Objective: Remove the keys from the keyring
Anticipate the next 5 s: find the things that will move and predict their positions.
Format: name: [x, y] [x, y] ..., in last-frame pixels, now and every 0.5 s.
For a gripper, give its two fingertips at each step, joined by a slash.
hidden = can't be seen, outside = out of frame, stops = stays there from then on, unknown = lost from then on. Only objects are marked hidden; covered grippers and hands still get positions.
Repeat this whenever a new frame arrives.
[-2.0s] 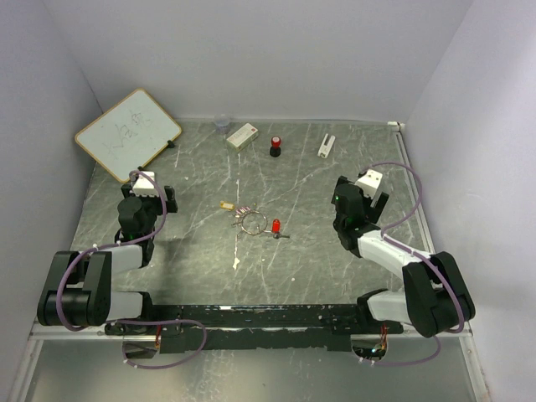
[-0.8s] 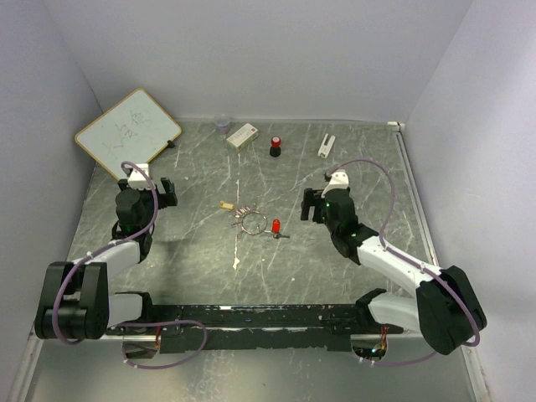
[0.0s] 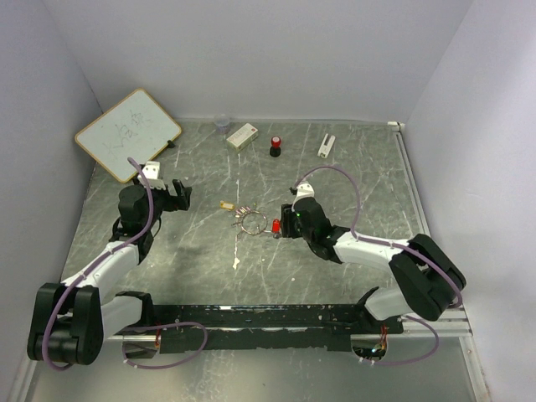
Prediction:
large metal keyring: [252, 221] [252, 221] [252, 221] [252, 221] [252, 221] [252, 221] [252, 221] [256, 220] [264, 218] [267, 215] [261, 218]
key with red tag: [277, 229] [277, 229] hidden hidden hidden hidden hidden hidden hidden [264, 183] [258, 187]
key with yellow tag: [228, 206] [228, 206] [228, 206] [228, 206] [228, 206] [228, 206] [228, 206] [241, 211] [257, 221] [269, 232] [257, 235]
robot's left gripper: [166, 185]/[190, 188] [172, 188]/[195, 193] [170, 187]/[194, 191] [171, 188]/[195, 193] [172, 188]/[196, 193] [172, 188]/[196, 193] [172, 189]/[196, 194] [179, 189]/[202, 196] [214, 192]/[226, 204] [231, 193]/[239, 207] [250, 199]/[254, 217]
robot's right gripper: [280, 223]/[290, 221] [274, 225]/[284, 223] [268, 227]/[279, 224] [270, 224]/[281, 222] [267, 227]/[277, 225] [269, 226]/[275, 225] [271, 227]/[276, 225] [266, 205]/[272, 203] [265, 195]/[271, 193] [260, 186]/[266, 184] [255, 189]/[261, 185]

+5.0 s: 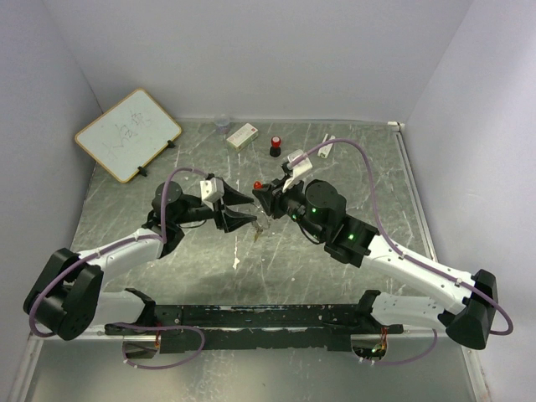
large metal keyring: [261, 218] [265, 224] [261, 210] [249, 200] [245, 187] [245, 195] [245, 205] stops
key with red tag: [258, 187] [256, 188] [262, 187] [272, 183] [249, 187] [249, 197] [250, 210] stops
key with yellow tag: [257, 235] [266, 244] [265, 229] [246, 228] [253, 214] [251, 221] [249, 230] [244, 226] [247, 228] stops
robot's left gripper: [253, 201]/[256, 218] [260, 209]/[261, 216] [261, 201]/[261, 201] [241, 196]/[241, 196] [241, 183]/[241, 183] [245, 194]/[245, 194] [243, 200]/[243, 200] [244, 202]/[244, 202] stops
robot's right gripper: [254, 189]/[260, 186] [253, 191]/[258, 187] [258, 190]/[264, 187] [278, 182]/[283, 180] [285, 186]/[292, 184] [278, 204]/[294, 197] [270, 213]/[285, 203] [261, 219]/[272, 208] [255, 216]/[265, 207] [252, 215]/[261, 206] [253, 212]/[260, 205]

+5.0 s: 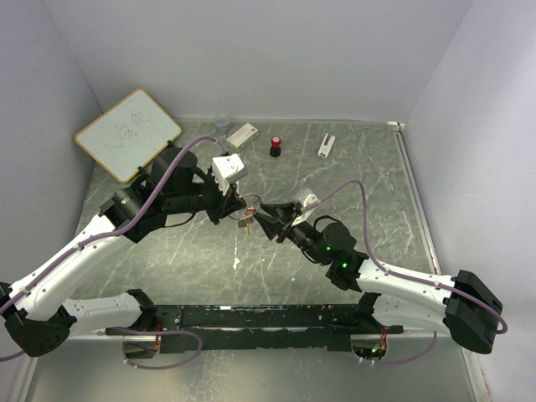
large metal keyring: [246, 209] [247, 209] [248, 210] [248, 211] [257, 214] [285, 191] hidden hidden hidden hidden hidden
key with red tag: [250, 212] [253, 213] [255, 211] [258, 205] [270, 190] [288, 168] hidden [274, 186] hidden hidden hidden
key with yellow tag: [247, 229] [247, 229] [247, 233] [248, 235] [256, 235] hidden hidden hidden hidden [255, 240] hidden
robot's left gripper: [246, 205]/[246, 205] [247, 205]/[247, 205] [248, 206]/[248, 206] [247, 206]/[247, 206] [260, 217]/[261, 217] [244, 197]/[255, 221] [245, 191]/[260, 216] [240, 190]/[254, 210] [244, 197]/[254, 218] [251, 195]/[259, 214] [256, 194]/[263, 210]
robot's right gripper: [253, 212]/[260, 205] [251, 213]/[258, 206] [248, 214]/[252, 210] [256, 206]/[257, 206] [263, 191]/[264, 190] [289, 171]/[290, 170] [277, 165]/[278, 164] [276, 187]/[277, 186] [274, 188]/[275, 188] stops

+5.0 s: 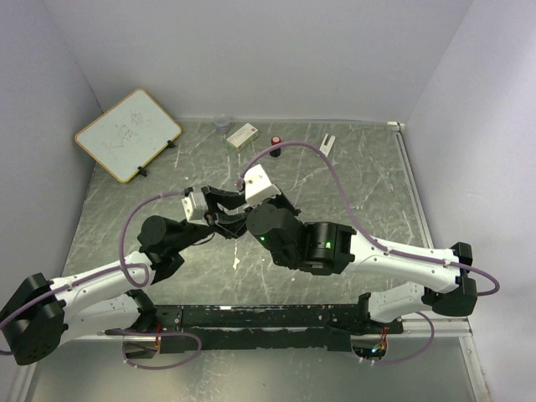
robot's left gripper: [258, 194]/[264, 210] [262, 195]/[267, 203] [265, 196]/[268, 201] [266, 197]/[268, 200] [267, 198]/[267, 199] [263, 198]/[264, 199] [261, 202]/[261, 203] [261, 199]/[267, 211] [263, 202]/[266, 208] [261, 202]/[262, 203] [262, 203]/[263, 205]

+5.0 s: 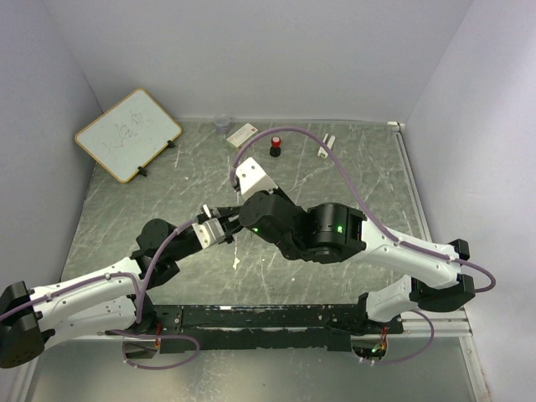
large metal keyring: hidden hidden [252, 240] [249, 248] [247, 263] [254, 268] [254, 251] [248, 222] [242, 214] [246, 212] [252, 207]
key with yellow tag: hidden hidden [250, 256] [244, 260] [242, 278] [248, 286] [249, 271] [243, 232] [236, 230] [248, 234] [252, 228]
robot's left gripper: [262, 205]/[263, 207] [262, 216]/[263, 217] [263, 225]/[263, 227] [258, 243]/[258, 245] [253, 252]/[253, 253] [257, 260]/[257, 261] [258, 229]/[258, 230] [250, 206]/[250, 207] [245, 198]/[245, 199] [251, 197]/[251, 198] [257, 189]/[257, 190]
robot's right gripper: [268, 198]/[269, 197] [268, 208]/[269, 207] [268, 217]/[269, 216] [264, 237]/[265, 235] [254, 243]/[254, 242] [258, 203]/[259, 202] [301, 187]/[302, 187] [301, 204]/[302, 204] [292, 203]/[305, 200] [282, 208]/[294, 203] [262, 230]/[270, 222]

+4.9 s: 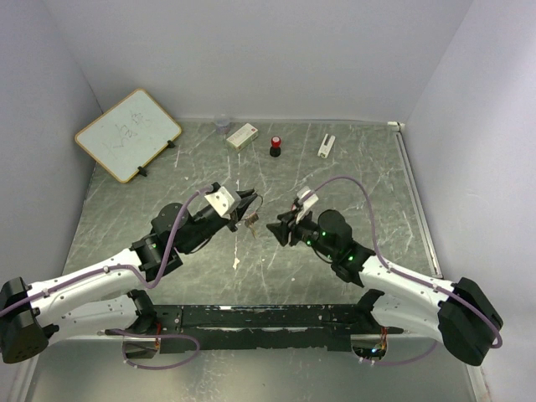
large metal keyring: [252, 209] [252, 202] [254, 204] [255, 205] [255, 204] [255, 203] [255, 203] [249, 220] [258, 217] [256, 216] [258, 223]
key with yellow tag: [253, 230] [248, 221] [251, 224] [252, 223] [254, 221] [254, 220] [254, 219] hidden hidden [265, 237] hidden
robot's left gripper: [256, 192]/[256, 193] [256, 187]/[257, 188] [258, 188]/[259, 188] [258, 187]/[258, 188] [258, 187]/[259, 188] [258, 186]/[259, 187] [258, 186]/[259, 187] [232, 178]/[246, 185] [232, 187]/[239, 190] [247, 191]/[249, 192] [260, 203]/[260, 203]
robot's right gripper: [267, 224]/[276, 216] [258, 231]/[267, 222] [253, 228]/[263, 219] [247, 227]/[255, 219] [247, 224]/[252, 218] [246, 222]/[251, 216] [249, 219]/[249, 218] [262, 213]/[263, 213] [276, 208]/[277, 207] [277, 215]/[278, 214] [275, 214]/[276, 213]

